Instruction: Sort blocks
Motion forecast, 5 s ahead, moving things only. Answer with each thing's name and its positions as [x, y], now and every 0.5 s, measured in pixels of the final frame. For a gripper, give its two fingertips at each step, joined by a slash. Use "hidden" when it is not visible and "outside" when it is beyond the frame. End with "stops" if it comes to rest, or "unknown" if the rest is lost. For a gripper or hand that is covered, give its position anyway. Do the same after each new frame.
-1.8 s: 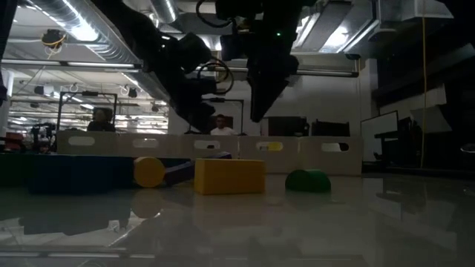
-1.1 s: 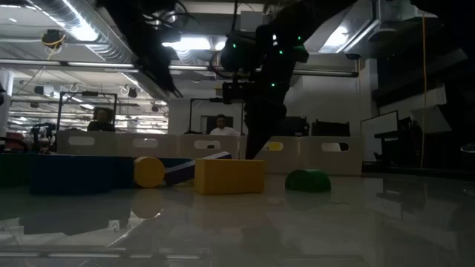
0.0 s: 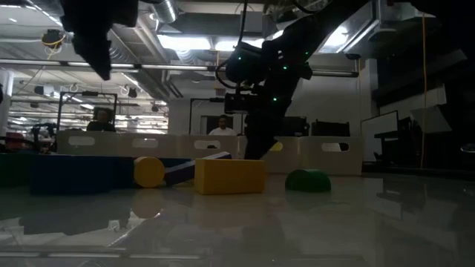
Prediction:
small dark green block: hidden [253, 146] [288, 117] [308, 118] hidden hidden hidden hidden hidden hidden hidden
robot's left gripper: [108, 80]/[109, 72] [75, 95]/[76, 88] [69, 124]/[69, 120] [72, 128]/[70, 125] [60, 130]/[63, 127] [45, 132]/[67, 127] [32, 154]/[62, 150] [44, 167]/[74, 162] [31, 175]/[63, 171] [36, 174]/[53, 172] [128, 118]/[139, 109]
robot's right gripper: [245, 172]/[244, 171] [250, 147]/[250, 147] [285, 115]/[282, 113] [307, 120]/[308, 119] [309, 123]/[312, 123] [303, 124]/[309, 123] [294, 125]/[301, 124] [292, 125]/[299, 124] [287, 125]/[294, 124] stops

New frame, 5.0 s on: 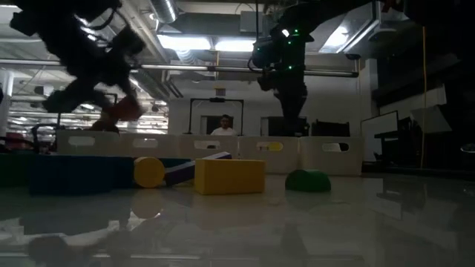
red block: [123, 111] [144, 107] [158, 106] hidden hidden hidden hidden hidden hidden hidden hidden
flat blue block: hidden hidden hidden hidden hidden hidden hidden [189, 140] [175, 112] [159, 86] [138, 68]
robot's left gripper: [128, 118]/[139, 109] [151, 111]/[158, 105] [160, 111]/[169, 107] [158, 105]/[168, 100] [154, 100]/[163, 94] [151, 105]/[160, 99] [144, 114]/[152, 107] [143, 113]/[150, 105] [135, 74]/[135, 54] [133, 57]/[138, 40] [131, 64]/[137, 46]
robot's right gripper: [288, 124]/[292, 124] [291, 112]/[294, 111] [262, 100]/[264, 101] [214, 126]/[227, 128] [213, 161]/[228, 160] [211, 176]/[226, 174] [210, 170]/[216, 170] [197, 144]/[203, 144] [173, 101]/[180, 103] [167, 93]/[173, 95] [149, 77]/[154, 78]

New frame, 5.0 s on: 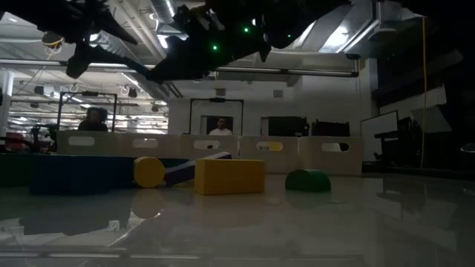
flat blue block: [138, 68] [138, 63] [138, 60] [137, 68] [132, 85] [115, 104] hidden hidden hidden hidden hidden
robot's left gripper: [131, 64]/[137, 46] [132, 74]/[139, 57] [144, 71]/[149, 59] [146, 69]/[148, 65] [137, 82]/[139, 80] [109, 100]/[114, 99] [103, 108]/[112, 108] [103, 114]/[113, 115] [103, 115]/[113, 117] [109, 117]/[119, 117] [137, 110]/[144, 105]
robot's right gripper: [149, 77]/[154, 78] [147, 69]/[153, 69] [147, 69]/[153, 70] [147, 69]/[154, 70] [183, 81]/[194, 78] [218, 107]/[221, 110] [234, 144]/[232, 144] [226, 155]/[221, 156] [231, 180]/[226, 179] [239, 154]/[235, 153] [252, 130]/[248, 125]

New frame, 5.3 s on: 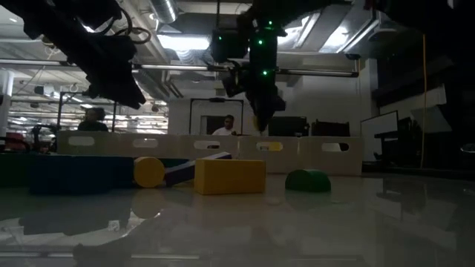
robot's left gripper: [139, 108]/[144, 103] [130, 114]/[131, 111] [129, 134]/[127, 133] [138, 153]/[134, 156] [135, 169]/[133, 173] [153, 153]/[153, 154] [164, 108]/[166, 108] [149, 115]/[153, 116] [143, 117]/[151, 119] stops
robot's right gripper: [262, 131]/[259, 126] [264, 140]/[263, 136] [264, 140]/[263, 136] [263, 140]/[262, 136] [261, 140]/[260, 136] [259, 131]/[258, 127] [272, 134]/[265, 131] [283, 160]/[273, 156] [293, 113]/[280, 113] [270, 131]/[253, 126] [267, 159]/[246, 149]

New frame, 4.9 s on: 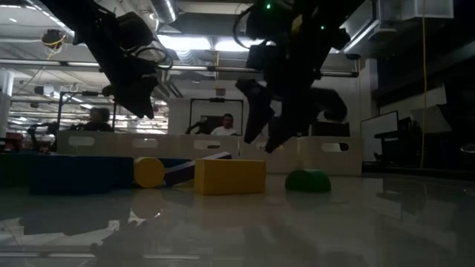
robot's left gripper: [143, 118]/[152, 119] [143, 118]/[152, 119] [143, 118]/[152, 119] [144, 118]/[152, 119] [144, 118]/[153, 119] [158, 117]/[165, 109] [162, 111]/[164, 99] [108, 113]/[101, 95] [38, 105]/[35, 77] [5, 150]/[2, 133] outside/[1, 183]
robot's right gripper: [266, 152]/[246, 143] [259, 160]/[239, 150] [262, 163]/[242, 156] [263, 184]/[242, 176] [268, 177]/[257, 173] [287, 134]/[277, 131] [324, 130]/[318, 128] [322, 136]/[317, 135] [314, 137]/[310, 137] [310, 137]/[306, 137] [304, 136]/[301, 138]

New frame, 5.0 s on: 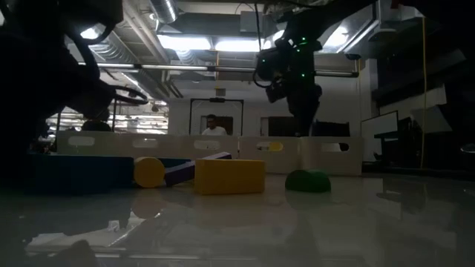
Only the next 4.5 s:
green arch block: [13, 170] [30, 151] [86, 74] [109, 48] [131, 22] [145, 7] [145, 10] [159, 28] [193, 76] [233, 113]
robot's left gripper: outside/[1, 183] [15, 159]/[15, 157] [87, 88]/[87, 84] [134, 37]/[134, 33] [151, 17]/[151, 14] [153, 14]/[151, 10] [152, 18]/[151, 13] [153, 20]/[150, 11] [156, 37]/[150, 14] [139, 64]/[135, 46]
robot's right gripper: [304, 136]/[301, 138] [251, 108]/[245, 112] [215, 75]/[201, 75] [163, 21]/[155, 13] [157, 3]/outside outside [154, 10]/[141, 0] [150, 9]/[143, 3] [177, 63]/[170, 55] [250, 119]/[245, 113]

